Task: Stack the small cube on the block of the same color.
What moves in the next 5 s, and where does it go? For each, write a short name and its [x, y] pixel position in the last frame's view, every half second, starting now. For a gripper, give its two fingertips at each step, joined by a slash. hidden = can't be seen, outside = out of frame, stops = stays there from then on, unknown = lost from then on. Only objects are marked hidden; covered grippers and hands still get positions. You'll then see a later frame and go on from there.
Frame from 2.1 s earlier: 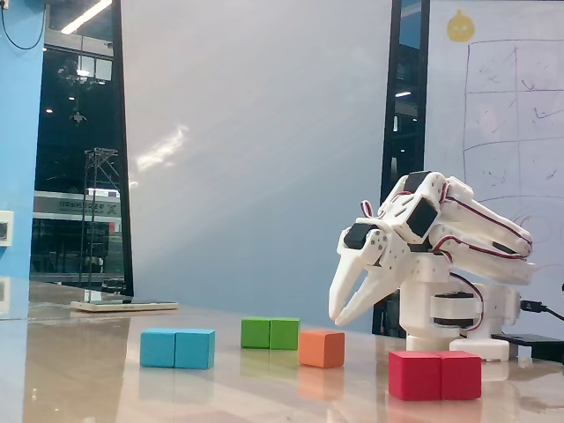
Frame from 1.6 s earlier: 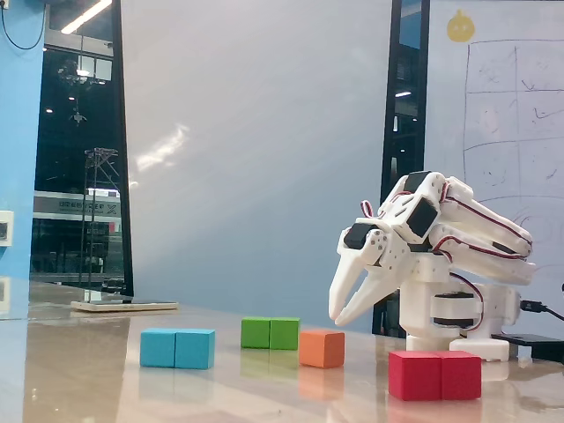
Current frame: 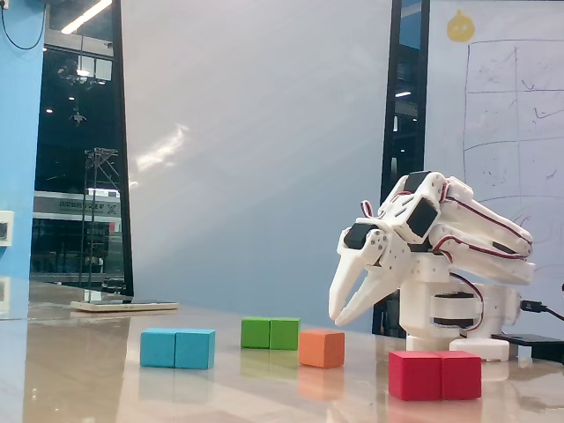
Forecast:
gripper: [334, 313]/[334, 313] [334, 313]/[334, 313] [334, 313]/[334, 313] [334, 313]/[334, 313] [334, 313]/[334, 313] [334, 313]/[334, 313] [334, 313]/[334, 313] [330, 276]/[330, 276] [313, 241]/[313, 241] [301, 250]/[301, 250] [323, 276]/[323, 276]

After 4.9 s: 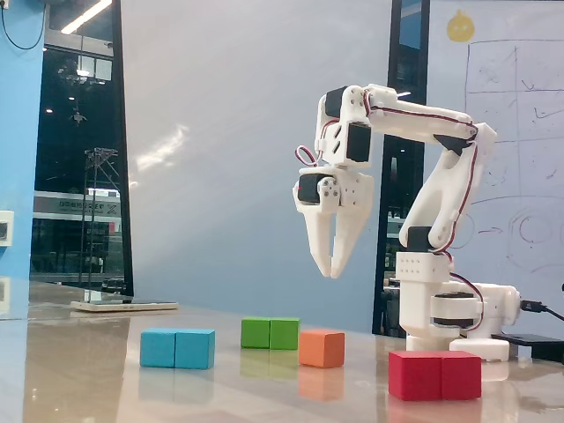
gripper: [324, 275]/[324, 275] [292, 271]/[292, 271] [333, 274]/[333, 274] [300, 272]/[300, 272] [322, 273]/[322, 273] [311, 273]/[311, 273] [318, 273]/[317, 273] [320, 281]/[320, 281] [334, 299]/[334, 299] [325, 300]/[325, 300] [328, 313]/[328, 313]

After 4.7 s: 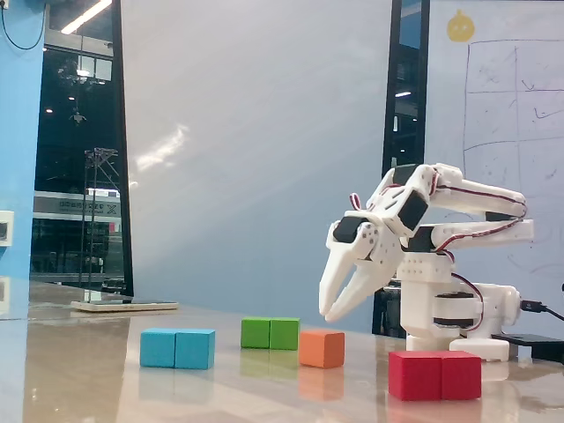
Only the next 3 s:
gripper: [323, 307]/[323, 307] [336, 314]/[336, 314] [339, 317]/[339, 317] stops

